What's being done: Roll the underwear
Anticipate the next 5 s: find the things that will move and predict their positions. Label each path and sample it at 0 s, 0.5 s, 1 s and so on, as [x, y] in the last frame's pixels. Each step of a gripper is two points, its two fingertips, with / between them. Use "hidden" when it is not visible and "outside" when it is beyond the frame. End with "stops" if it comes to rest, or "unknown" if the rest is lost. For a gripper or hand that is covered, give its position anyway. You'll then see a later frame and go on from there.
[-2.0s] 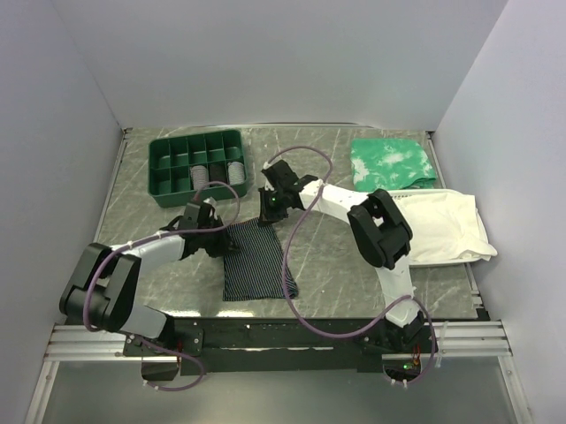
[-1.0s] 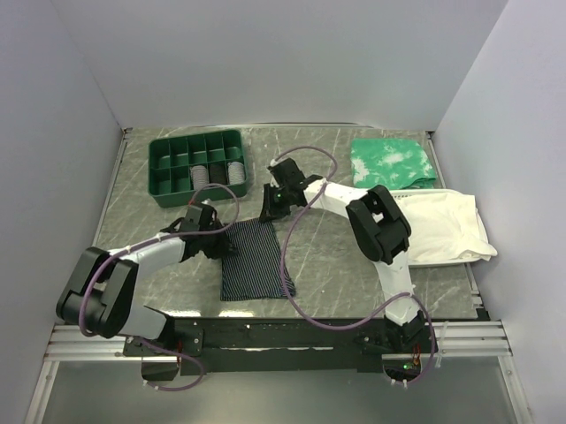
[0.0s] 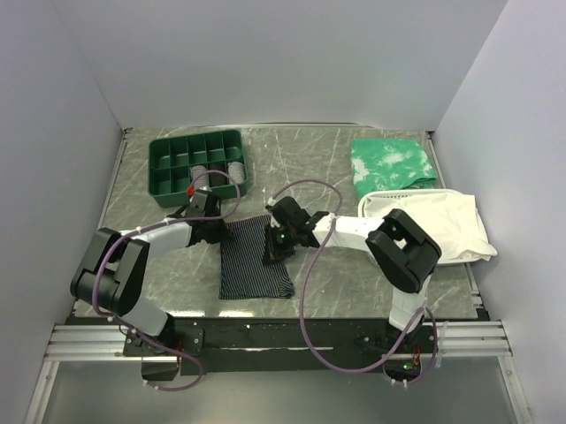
dark striped underwear: [254, 259] [263, 258] [271, 258] [271, 258] [271, 258] [271, 258] [270, 258] [268, 256] [264, 254] stops
robot's left gripper: [229, 235]/[230, 234] [226, 234]/[233, 230] [222, 220]/[245, 208] [216, 234]/[239, 221] [217, 245]/[232, 234] [224, 238]/[233, 231] [227, 236]/[230, 234] [229, 227]/[231, 226] stops
robot's right gripper: [263, 263]/[263, 263] [272, 267]/[272, 267] [290, 260]/[291, 260] [286, 249]/[291, 249] [284, 257]/[288, 257] [283, 259]/[288, 258] [279, 264]/[283, 264] [267, 275]/[272, 273] [247, 291]/[254, 286] [244, 294]/[254, 286] [245, 296]/[254, 289]

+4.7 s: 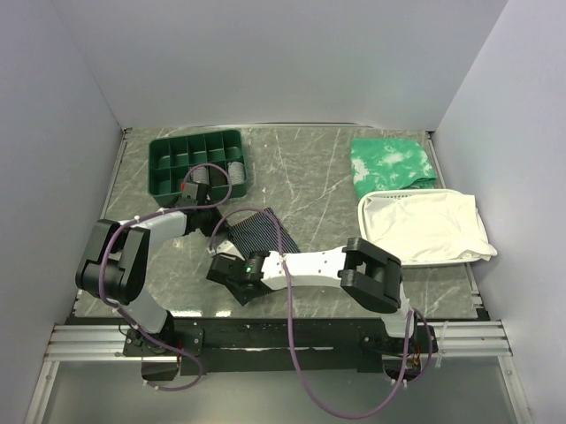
dark striped underwear: [262, 254] [262, 254] [262, 254] [259, 254] [257, 255] [257, 255] [262, 252] [266, 250] [268, 249] [270, 248] [272, 246]
robot's left gripper: [229, 229]/[230, 228] [228, 229]/[230, 228] [228, 229]/[230, 228] [223, 229]/[224, 228] [212, 230]/[214, 228] [211, 224]/[213, 223] [224, 217]/[225, 216] [240, 209]/[241, 208] [252, 207]/[254, 206] [258, 206]/[260, 206] [262, 204]/[264, 203]
robot's right gripper: [245, 296]/[254, 288] [246, 295]/[253, 289] [247, 294]/[249, 291] [248, 294]/[248, 294] [242, 292]/[242, 292] [248, 287]/[248, 287] [254, 280]/[254, 280] [266, 277]/[266, 277] [275, 276]/[275, 276] [280, 272]/[280, 272] [283, 270]/[283, 270]

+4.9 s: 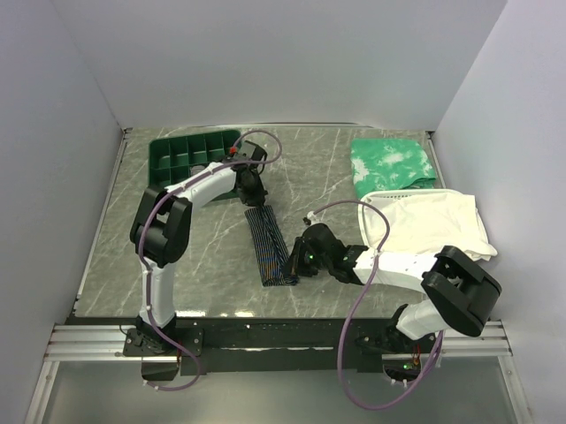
robot's left gripper: [261, 205]/[263, 204] [269, 204]/[271, 204] [273, 202]/[283, 198] [268, 188]/[288, 180] [240, 209]/[248, 205] [236, 222]/[240, 221] [238, 223]/[241, 221] [227, 226]/[250, 216] [223, 227]/[248, 215] [215, 226]/[240, 214] [204, 232]/[230, 219]
robot's right gripper: [283, 270]/[283, 270] [285, 271]/[285, 271] [284, 265]/[299, 269] [299, 254]/[305, 256] [269, 229]/[269, 229] [274, 219]/[274, 219] [277, 220]/[277, 220] [279, 202]/[286, 202] [301, 202]/[323, 203] [296, 202]/[319, 202] [275, 211]/[299, 209]

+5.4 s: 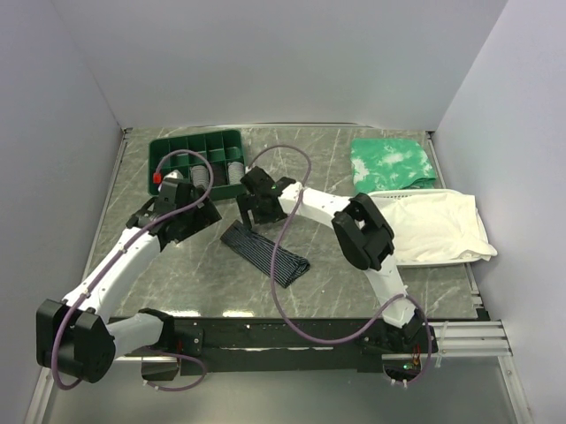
dark striped underwear: [264, 254] [264, 256] [264, 256] [264, 256] [264, 255] [264, 252] [264, 250] [266, 247] [271, 244] stops
robot's left gripper: [193, 231]/[219, 216] [208, 212]/[233, 199] [242, 204]/[266, 198] [252, 216]/[276, 212] [248, 216]/[272, 212] [241, 226]/[266, 222] [234, 238]/[260, 233] [238, 251]/[264, 245] [250, 262]/[276, 255] [252, 254]/[279, 248] [242, 251]/[268, 245]
robot's right gripper: [249, 228]/[273, 221] [263, 219]/[289, 214] [253, 295]/[275, 283] [251, 302]/[274, 292] [254, 295]/[279, 287] [261, 278]/[286, 275] [275, 259]/[299, 258] [275, 236]/[299, 238] [273, 216]/[296, 221] [290, 218]/[313, 222] [301, 226]/[324, 231]

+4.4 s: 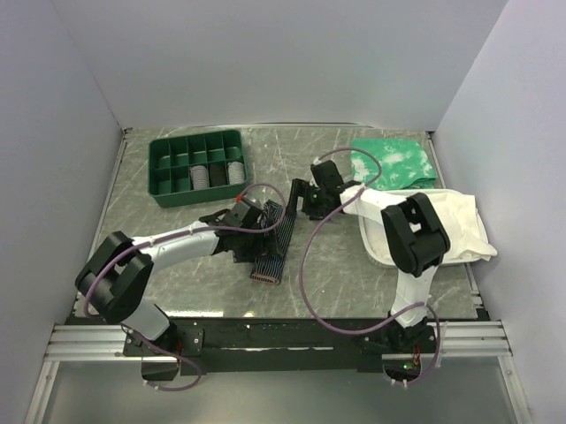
robot's left gripper: [255, 260]/[281, 253] [247, 249]/[274, 243] [242, 256]/[266, 251] [239, 263]/[258, 257] [245, 261]/[263, 255] [251, 262]/[257, 259] [245, 262]/[258, 256] [254, 261]/[262, 257] [257, 260]/[258, 259] stops
robot's right gripper: [286, 214]/[309, 218] [298, 225]/[321, 229] [299, 232]/[322, 236] [287, 240]/[312, 241] [289, 242]/[314, 242] [288, 242]/[314, 242] [288, 242]/[313, 243] [288, 242]/[313, 243] [283, 254]/[304, 249] [275, 271]/[286, 261] [266, 291]/[281, 270]

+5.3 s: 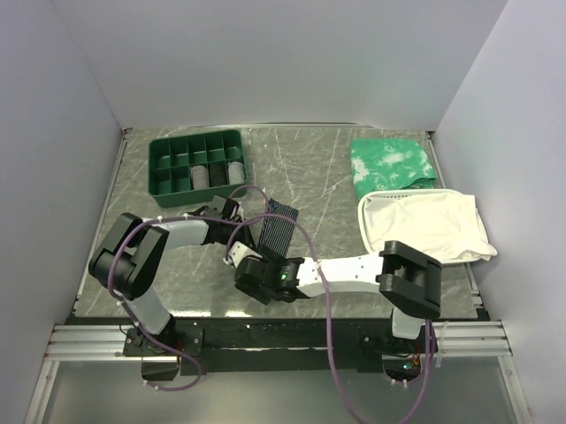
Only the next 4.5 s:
robot's left gripper: [260, 259]/[261, 258] [259, 258]/[260, 258] [259, 258]/[260, 258] [259, 258]/[260, 257] [259, 258]/[259, 257] [253, 256]/[257, 254] [243, 253]/[255, 248] [249, 256]/[254, 253] [246, 256]/[258, 249] [255, 257]/[261, 254]
robot's right gripper: [263, 287]/[277, 265] [265, 282]/[277, 264] [264, 281]/[274, 266] [266, 277]/[273, 267] [265, 277]/[268, 272] [255, 284]/[266, 268] [264, 263]/[284, 247] [269, 269]/[287, 252] stops

